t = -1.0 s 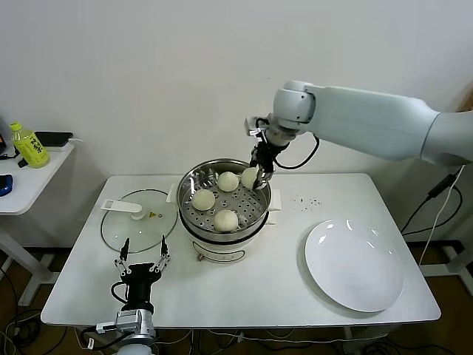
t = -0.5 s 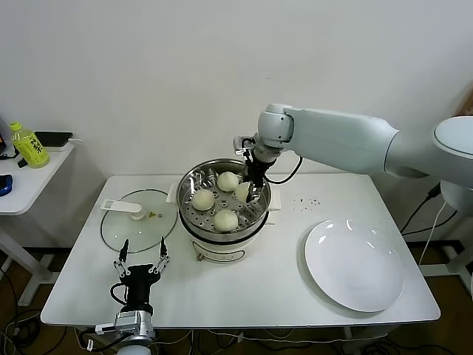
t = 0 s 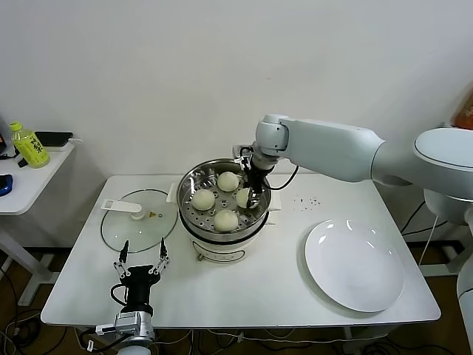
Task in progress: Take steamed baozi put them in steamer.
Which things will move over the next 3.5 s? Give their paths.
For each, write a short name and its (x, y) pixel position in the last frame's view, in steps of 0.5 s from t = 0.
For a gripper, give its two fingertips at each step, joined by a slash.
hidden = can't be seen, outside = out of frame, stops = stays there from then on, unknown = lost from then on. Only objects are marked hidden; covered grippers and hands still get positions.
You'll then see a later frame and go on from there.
robot's right gripper: (245, 191)/(248, 206) (246, 192)/(249, 209) (243, 185)/(248, 208) (245, 169)/(250, 193) (258, 150)/(259, 177) (290, 144)/(280, 171) (314, 144)/(296, 166) (339, 168)/(313, 182)

